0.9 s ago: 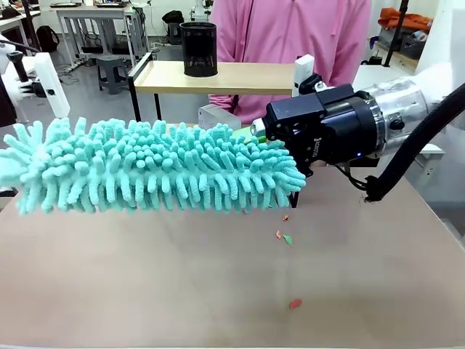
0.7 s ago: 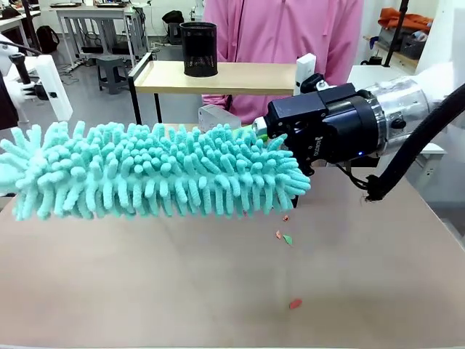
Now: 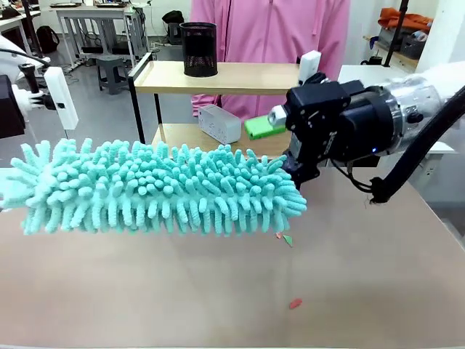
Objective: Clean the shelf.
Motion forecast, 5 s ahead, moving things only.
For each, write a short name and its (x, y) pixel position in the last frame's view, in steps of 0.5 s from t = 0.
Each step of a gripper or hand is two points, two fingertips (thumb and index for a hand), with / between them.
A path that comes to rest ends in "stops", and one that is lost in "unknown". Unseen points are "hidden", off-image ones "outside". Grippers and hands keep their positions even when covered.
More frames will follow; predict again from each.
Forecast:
turquoise microfiber duster: (142, 188) (145, 190) (148, 195) (150, 196) (151, 196) (152, 197) (162, 190) (227, 123) (338, 51) (412, 84) (454, 108)
person's hand: outside outside outside outside outside outside outside outside (306, 166)/(309, 174) (305, 163)/(307, 170) (337, 141)/(332, 152)
robot's left gripper: outside outside outside outside outside outside/(9, 218) (1, 139)/(29, 191) (33, 119)/(42, 167) (27, 73)/(50, 119) (30, 78)/(51, 123) (29, 77)/(51, 122)
robot's right gripper: (245, 183)/(245, 134) (251, 215)/(249, 172) (253, 209)/(252, 167) (246, 210)/(245, 183) (243, 204)/(242, 196) (243, 204)/(242, 196) (246, 202)/(246, 194) (290, 149)/(291, 140) outside outside outside

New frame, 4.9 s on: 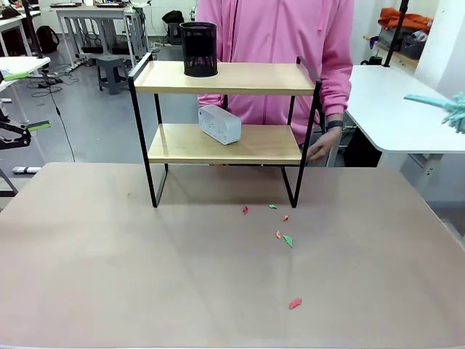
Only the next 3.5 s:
turquoise microfiber duster: (454, 108) (454, 109) (454, 105) (454, 101) (445, 84) (392, 25) (317, 9) (311, 12)
person's hand: (305, 156)/(305, 162) (464, 84)/(438, 111) (438, 93)/(434, 104) (440, 89)/(434, 101) (428, 81)/(423, 92) (361, 55)/(363, 65) (308, 46)/(307, 51) (305, 48)/(303, 55)
robot's right gripper: outside outside outside outside outside outside (389, 212)/(378, 167) (390, 211)/(379, 166)

